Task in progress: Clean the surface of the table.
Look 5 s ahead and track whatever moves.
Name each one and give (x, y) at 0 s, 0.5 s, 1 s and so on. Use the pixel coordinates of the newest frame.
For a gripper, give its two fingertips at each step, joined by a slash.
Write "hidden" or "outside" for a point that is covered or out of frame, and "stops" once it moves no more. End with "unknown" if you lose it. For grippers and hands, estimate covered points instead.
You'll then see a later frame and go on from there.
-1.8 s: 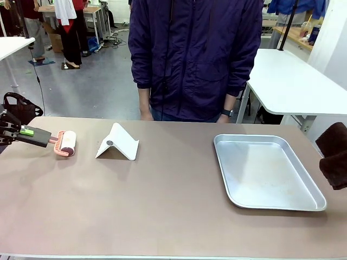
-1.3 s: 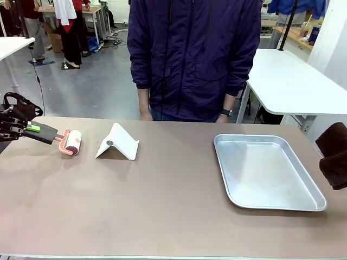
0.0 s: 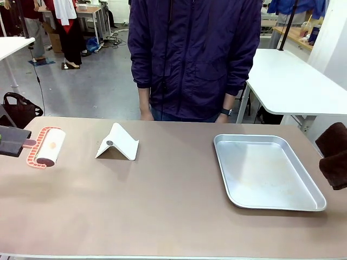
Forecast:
lint roller with black handle: (28, 144) (30, 142) (30, 142) (43, 132) (56, 122) (76, 118) (100, 118) (117, 119) (123, 121) (123, 122) (123, 128)
dark brown cloth: (336, 156) (336, 156) (336, 156) (307, 148) (278, 140) (248, 141) (218, 148) (201, 153) (201, 155) (200, 156) (199, 160)
robot's left gripper: (0, 139)/(2, 144) (2, 137)/(4, 141) (2, 137)/(4, 141) (3, 137)/(4, 141) (26, 116)/(26, 121) (65, 93)/(63, 98) (96, 99)/(91, 102) (111, 105)/(106, 108) (113, 106)/(108, 109) (116, 108)/(111, 111) (118, 114)/(113, 117)
robot's right gripper: outside outside outside outside (295, 127)/(297, 123) (228, 122)/(228, 119) (203, 131)/(202, 129) (201, 146)/(199, 144) (201, 147)/(199, 144) (201, 150)/(200, 148) (199, 158)/(197, 156)

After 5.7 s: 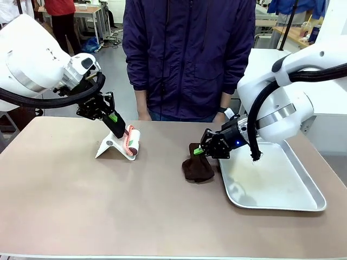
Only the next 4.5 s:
robot's left gripper: (116, 121)/(111, 123) (118, 120)/(110, 123) (119, 119)/(106, 124) (113, 110)/(92, 119) (97, 109)/(76, 119) (66, 112)/(53, 126) (34, 128)/(35, 143) (37, 126)/(44, 141) stops
robot's right gripper: (197, 156)/(195, 154) (197, 156)/(195, 153) (199, 159)/(192, 150) (204, 162)/(190, 146) (208, 158)/(193, 143) (233, 156)/(218, 138) (261, 152)/(260, 127) (278, 161)/(285, 135) stops

